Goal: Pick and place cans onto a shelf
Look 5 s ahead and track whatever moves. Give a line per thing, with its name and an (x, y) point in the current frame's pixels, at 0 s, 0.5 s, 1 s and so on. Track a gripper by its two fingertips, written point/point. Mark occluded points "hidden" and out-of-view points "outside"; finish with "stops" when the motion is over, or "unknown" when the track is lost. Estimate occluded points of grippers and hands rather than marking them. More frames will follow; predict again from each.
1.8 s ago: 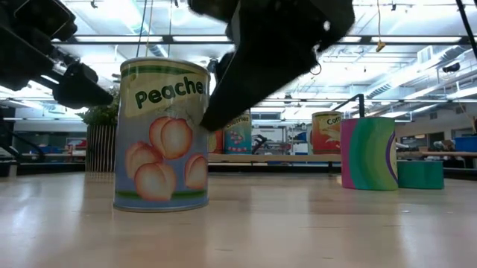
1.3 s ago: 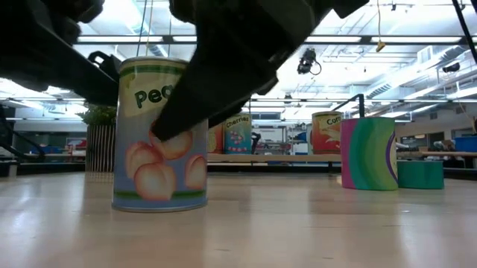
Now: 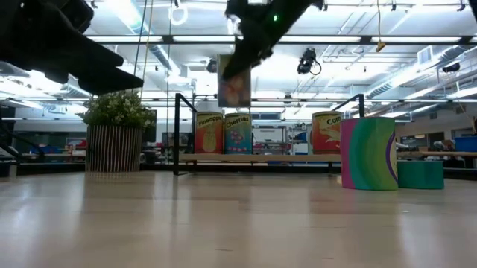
peaches can: (234, 80) (237, 103) (240, 114) (242, 124) (243, 131) (243, 131) (242, 132) (239, 132) stops
robot's left gripper: (144, 84)/(125, 65) (135, 83)/(117, 61) (136, 76)/(118, 53) (135, 76)/(118, 53) (135, 76)/(118, 52) (135, 76)/(116, 50) (135, 77)/(116, 52) (135, 76)/(116, 51) (134, 78)/(110, 51) stops
robot's right gripper: (223, 76)/(228, 77) (227, 111)/(232, 105) (231, 114)/(235, 107) (232, 125)/(237, 120) (230, 127)/(238, 125) (231, 124)/(239, 116) (243, 108)/(246, 98) (251, 123)/(257, 109) (255, 108)/(259, 98) (304, 97)/(299, 105) (405, 97)/(373, 99)

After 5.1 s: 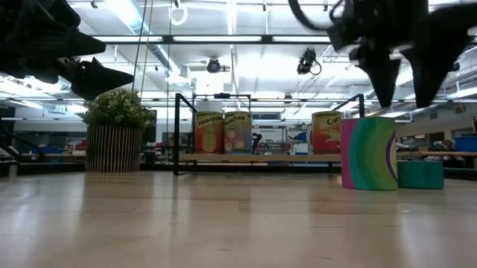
green and pink cartoon can: (369, 153) (357, 153) (346, 153) (320, 140) (281, 123) (268, 131) stops
robot's right gripper: (421, 109)/(385, 108) (393, 149)/(359, 142) (355, 152)/(328, 151) (325, 146)/(313, 147) (273, 116)/(277, 118) (264, 139)/(267, 138) (264, 127)/(267, 124) (273, 95)/(272, 97) (365, 147)/(338, 146) (416, 183)/(378, 175) (434, 180)/(392, 173)

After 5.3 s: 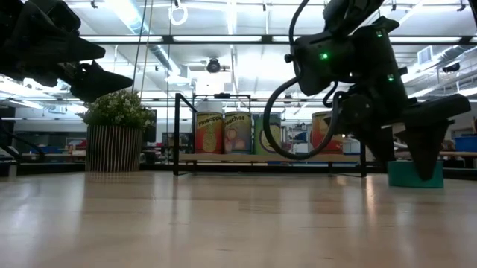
short teal can: (415, 173) (350, 142) (307, 133) (300, 139) (298, 146) stops
robot's left gripper: (132, 82)/(107, 55) (132, 82)/(107, 54) (132, 82)/(104, 53) (132, 81)/(104, 53) (132, 81)/(104, 53) (132, 72)/(105, 44) (128, 40)/(99, 3) (130, 33)/(118, 10) (127, 38)/(126, 32) (131, 43)/(131, 43) (129, 48)/(129, 48)
robot's right gripper: (429, 180)/(392, 174) (355, 145)/(339, 142) (299, 135)/(297, 130) (293, 136)/(291, 131) (291, 136)/(290, 131) (295, 104)/(295, 103) (306, 61)/(308, 71) (326, 44)/(324, 61) (351, 33)/(345, 54) (361, 38)/(357, 62) (368, 33)/(365, 56)

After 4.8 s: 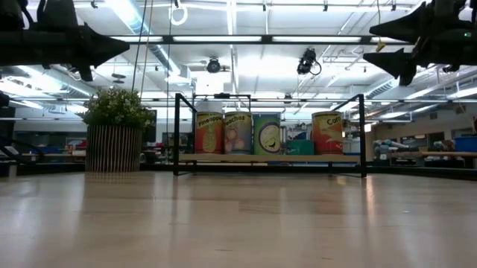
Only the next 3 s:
robot's right gripper: (367, 33)/(362, 58) (366, 38)/(364, 61) (362, 54)/(366, 75) stops

